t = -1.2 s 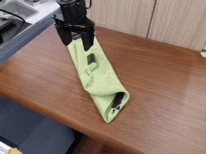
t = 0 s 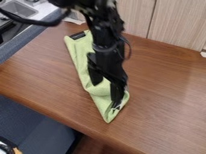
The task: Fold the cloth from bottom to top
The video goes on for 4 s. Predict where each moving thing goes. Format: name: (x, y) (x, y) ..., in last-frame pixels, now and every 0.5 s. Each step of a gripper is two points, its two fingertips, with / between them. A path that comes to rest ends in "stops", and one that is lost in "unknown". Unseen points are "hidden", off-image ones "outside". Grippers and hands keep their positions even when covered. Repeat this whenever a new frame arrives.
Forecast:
green cloth: (96, 74) (98, 73) (99, 72) (101, 71) (102, 63) (95, 53) (86, 46) (85, 45) (85, 45)
black robot gripper: (95, 85)/(115, 101) (101, 91)/(116, 103) (106, 97)/(116, 106) (112, 104)/(117, 108) (118, 86)/(122, 89) (108, 60)/(112, 62) (92, 46)/(97, 48) (84, 52)/(90, 55) (82, 52)/(90, 55)

